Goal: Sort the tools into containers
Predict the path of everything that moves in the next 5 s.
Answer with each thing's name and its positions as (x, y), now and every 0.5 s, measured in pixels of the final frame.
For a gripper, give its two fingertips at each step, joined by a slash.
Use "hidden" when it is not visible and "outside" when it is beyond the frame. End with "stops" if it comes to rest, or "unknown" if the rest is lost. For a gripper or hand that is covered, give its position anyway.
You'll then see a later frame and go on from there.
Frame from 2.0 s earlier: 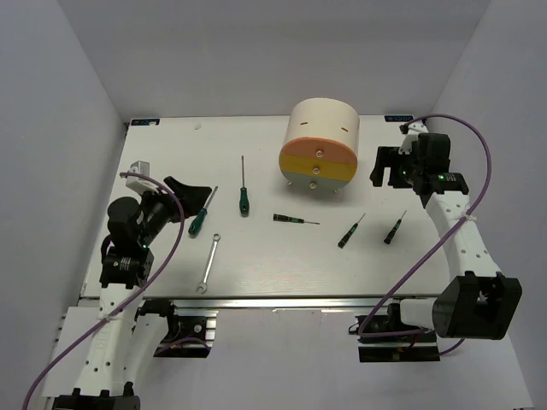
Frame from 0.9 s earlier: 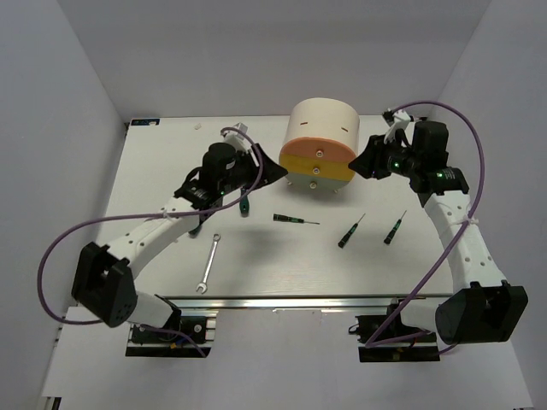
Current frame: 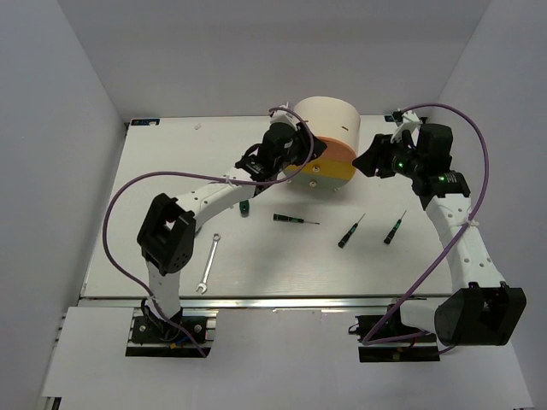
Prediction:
orange drawer: (321, 144) (323, 144) (325, 143) (321, 159) (319, 164) (318, 166) stops
robot's left gripper: (315, 148)/(325, 145) (318, 153)/(326, 150) (321, 151)/(327, 149) (315, 170)/(320, 169) (308, 179)/(321, 176) (303, 184)/(312, 183) (267, 207)/(283, 206) (242, 225)/(257, 219) (243, 229)/(258, 223) (245, 226)/(260, 220) (259, 220)/(272, 211)
robot's right gripper: (354, 161)/(366, 160) (355, 162)/(367, 161) (355, 165)/(366, 164) (355, 169)/(366, 168) (348, 178)/(369, 172) (346, 211)/(358, 189) (354, 254)/(350, 234) (355, 259)/(345, 239) (349, 245)/(341, 231) (348, 246)/(346, 244) (342, 241)/(341, 237)

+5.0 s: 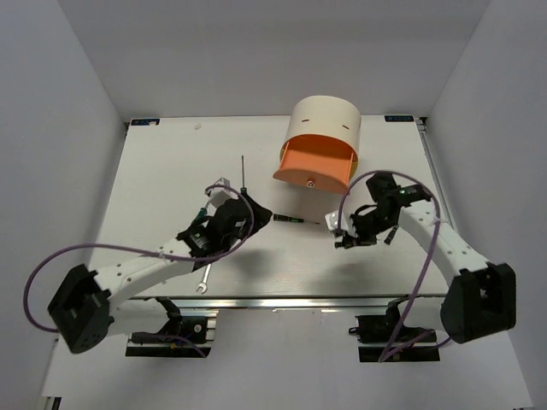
small black-green precision screwdriver: (352, 241) (334, 155) (324, 151) (326, 170) (336, 172) (336, 170) (335, 169) (334, 169) (331, 168) stops
small black-green precision screwdriver: (295, 220) (295, 220) (295, 220) (295, 220) (295, 220) (293, 223) (285, 234) (277, 219) (291, 171) (301, 166) (311, 161)
robot's left gripper: (257, 220)/(270, 212) (271, 216)/(281, 204) (278, 215)/(287, 202) (280, 221)/(289, 208) (280, 227)/(288, 214) (278, 224)/(283, 215) (271, 233)/(273, 230) (254, 214)/(257, 211) (281, 149)/(283, 145) (306, 144)/(310, 139) (309, 133)/(313, 128)
robot's right gripper: (344, 246)/(343, 242) (321, 150)/(322, 146) (310, 144)/(311, 140) (312, 153)/(316, 143) (321, 156)/(326, 146) (322, 165)/(328, 154) (325, 167)/(330, 156) (339, 174)/(354, 154) (363, 175)/(363, 175) (368, 184)/(370, 183) (363, 195)/(378, 184)

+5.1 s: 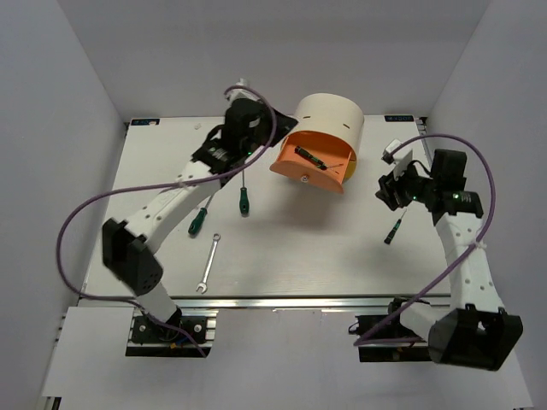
orange drawer: (311, 163) (311, 163) (311, 163) (311, 163) (311, 163) (311, 163) (311, 163) (313, 162) (319, 154) (323, 142) (325, 136)
small black-green precision screwdriver: (314, 160) (314, 160) (314, 160) (314, 160) (314, 160) (314, 160) (315, 161) (322, 165) (330, 158) hidden hidden
small black-green precision screwdriver: (395, 228) (395, 228) (395, 228) (393, 218) (382, 159) (314, 135) (317, 157) (316, 162) (329, 156) hidden hidden
robot's left gripper: (293, 123)/(295, 121) (211, 179)/(225, 171) (212, 196)/(226, 187) (216, 202)/(229, 191) (230, 204)/(242, 193) (243, 200)/(254, 190) (265, 187)/(274, 178) (295, 177)/(299, 173) (309, 163)/(314, 160) (310, 146)/(315, 141) (306, 152)/(307, 151)
robot's right gripper: (377, 194)/(388, 183) (385, 231)/(399, 230) (388, 225)/(406, 233) (394, 227)/(397, 229) (380, 161)/(382, 160) (313, 137)/(314, 135) (316, 158)/(321, 146) (323, 141)/(333, 125) (345, 121)/(354, 116) (348, 118)/(357, 116) (360, 135)/(369, 134)

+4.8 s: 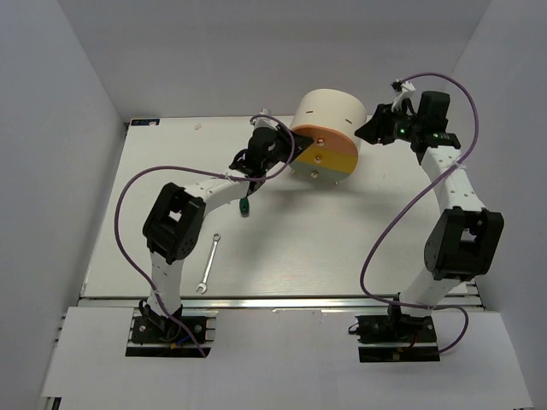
yellow drawer: (323, 154) (323, 154) (323, 154) (323, 154) (319, 161) (315, 169) stops
robot's left gripper: (309, 143)/(312, 141) (306, 163)/(312, 158) (314, 164)/(320, 159) (318, 163)/(323, 158) (317, 167)/(320, 164) (310, 186)/(315, 182) (296, 185)/(308, 179) (217, 211)/(230, 203) (190, 235)/(206, 225) (187, 240)/(202, 229) (187, 242)/(202, 230)
robot's right gripper: (356, 132)/(364, 130) (360, 138)/(369, 136) (362, 142)/(371, 140) (362, 143)/(371, 141) (362, 146)/(371, 144) (362, 147)/(372, 143) (359, 152)/(374, 140) (268, 199)/(271, 188) (232, 200)/(248, 191) (236, 204)/(255, 197) (242, 202)/(250, 199)

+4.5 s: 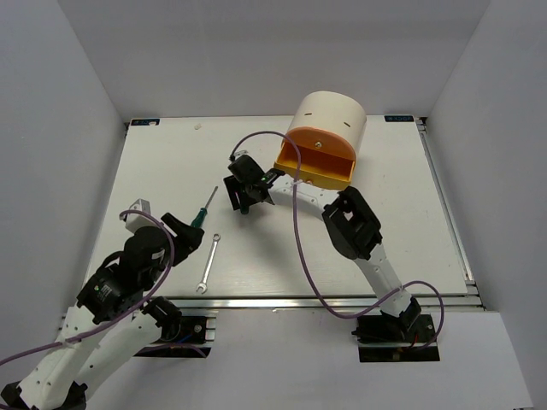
large green-handled screwdriver: (244, 188) (245, 191) (247, 194) (257, 186) (282, 168) (301, 168) (320, 167) (324, 167) stops
robot's left gripper: (186, 240)/(202, 230) (187, 242)/(202, 230) (190, 240)/(205, 229) (196, 234)/(214, 224) (200, 230)/(220, 220) (202, 230)/(222, 220) (203, 231)/(224, 222) (205, 231)/(225, 222) (202, 217)/(221, 213) (187, 214)/(208, 210) (188, 217)/(210, 213)
robot's right gripper: (237, 204)/(255, 197) (242, 202)/(250, 199) (255, 213)/(263, 209) (262, 210)/(267, 203) (299, 178)/(305, 171) (330, 175)/(336, 167) (332, 178)/(337, 170) (328, 167)/(335, 156) (331, 159)/(335, 154) (340, 166)/(342, 163) (340, 173)/(345, 166)

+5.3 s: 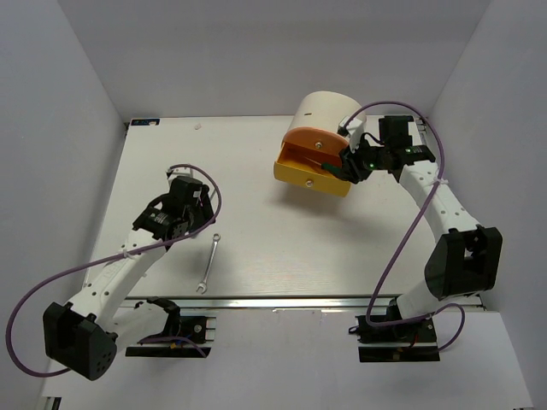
large green-handled screwdriver: (203, 214) (203, 214) (203, 214) (203, 214) (203, 214) (203, 214) (203, 214) (203, 214) (203, 214) (202, 211) (204, 201)
robot's right gripper: (338, 175)/(343, 169) (338, 172)/(342, 167) (334, 173)/(341, 166) (332, 173)/(339, 166) (332, 171)/(339, 166) (335, 171)/(343, 166) (329, 171)/(337, 166) (327, 170)/(338, 162) (326, 166)/(330, 161) (320, 184)/(328, 173) (326, 183)/(335, 172)

